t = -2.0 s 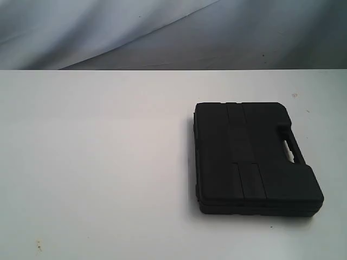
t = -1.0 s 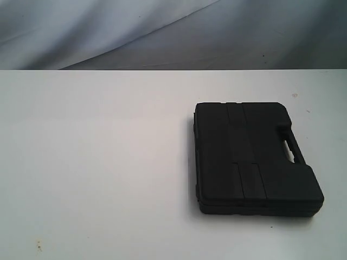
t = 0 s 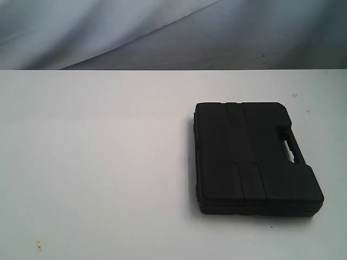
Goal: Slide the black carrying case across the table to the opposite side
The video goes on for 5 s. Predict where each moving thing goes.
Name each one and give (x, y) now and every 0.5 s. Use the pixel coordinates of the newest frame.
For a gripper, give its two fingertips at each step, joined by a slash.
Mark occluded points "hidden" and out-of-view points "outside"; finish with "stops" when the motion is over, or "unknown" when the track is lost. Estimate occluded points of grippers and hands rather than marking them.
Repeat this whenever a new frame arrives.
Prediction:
black carrying case: (254, 157) (254, 157) (254, 157) (254, 157) (254, 157) (254, 157) (254, 157) (254, 157) (254, 157) (247, 159) (235, 159)
robot's right gripper: outside outside (333, 116)/(333, 116) (307, 129)/(307, 129) (292, 135)/(308, 134) (289, 140)/(306, 138) (286, 147)/(301, 146) (283, 156)/(299, 155) (288, 156)/(297, 155) (284, 156)/(293, 156) (272, 156)/(280, 156)

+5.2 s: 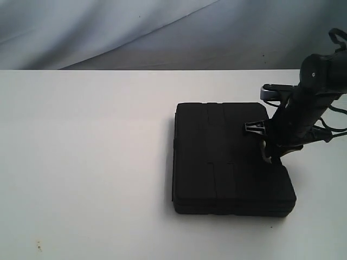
black carrying case: (230, 158) (204, 153) (171, 148) (158, 146) stops
robot's right gripper: (265, 155)/(274, 156) (244, 151)/(252, 151) (206, 144)/(213, 145) (197, 143)/(205, 145) (197, 143)/(205, 145) (189, 146)/(212, 150) (191, 128)/(215, 133) (203, 102)/(230, 106) (220, 78)/(252, 82) (279, 73)/(313, 81) (338, 95)/outside

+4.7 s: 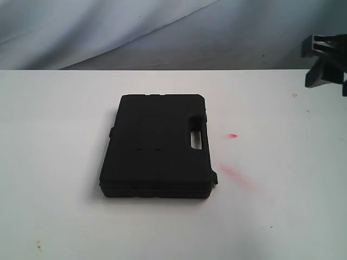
robot's right gripper: (309, 82)/(344, 90) outside outside outside outside outside stops

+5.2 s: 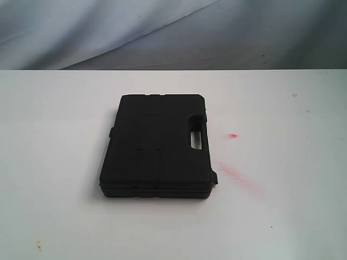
robot's left gripper: outside outside outside outside (31, 47)/(31, 47) (153, 35)/(153, 35) (213, 71)/(213, 71) (227, 90)/(227, 90) (205, 111)/(205, 111) (210, 129)/(210, 129) (201, 119)/(220, 119)

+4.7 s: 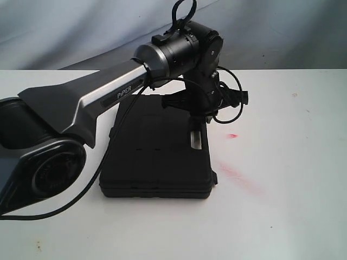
black carrying case: (158, 146) (158, 146) (158, 146) (158, 146) (157, 146) (152, 144) (145, 141) (136, 138) (124, 134) (121, 132) (117, 134)
robot's left gripper: (208, 121)/(211, 121) (200, 120)/(219, 120) (202, 125)/(220, 125) (198, 132)/(216, 133) (204, 142)/(212, 142) (201, 142)/(208, 142) (194, 141)/(200, 141) (184, 136)/(190, 136) (174, 131)/(180, 131) (171, 129)/(177, 130) (169, 137)/(175, 138)

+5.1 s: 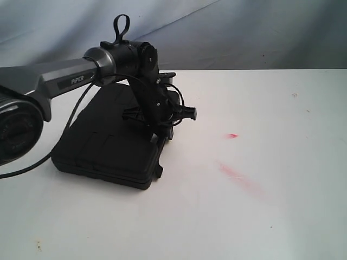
black carrying case: (116, 135) (98, 140) (80, 144) (72, 145) (73, 147) (81, 152) (81, 153) (79, 153) (76, 153) (78, 153) (80, 153)
robot's left gripper: (167, 139)/(173, 139) (150, 143)/(157, 143) (137, 144)/(143, 143) (130, 144)/(136, 143) (130, 143)/(137, 141) (140, 148)/(146, 145) (140, 148)/(146, 145) (137, 148)/(157, 139) (136, 148)/(157, 139) (132, 151)/(153, 143) (134, 151)/(151, 145)

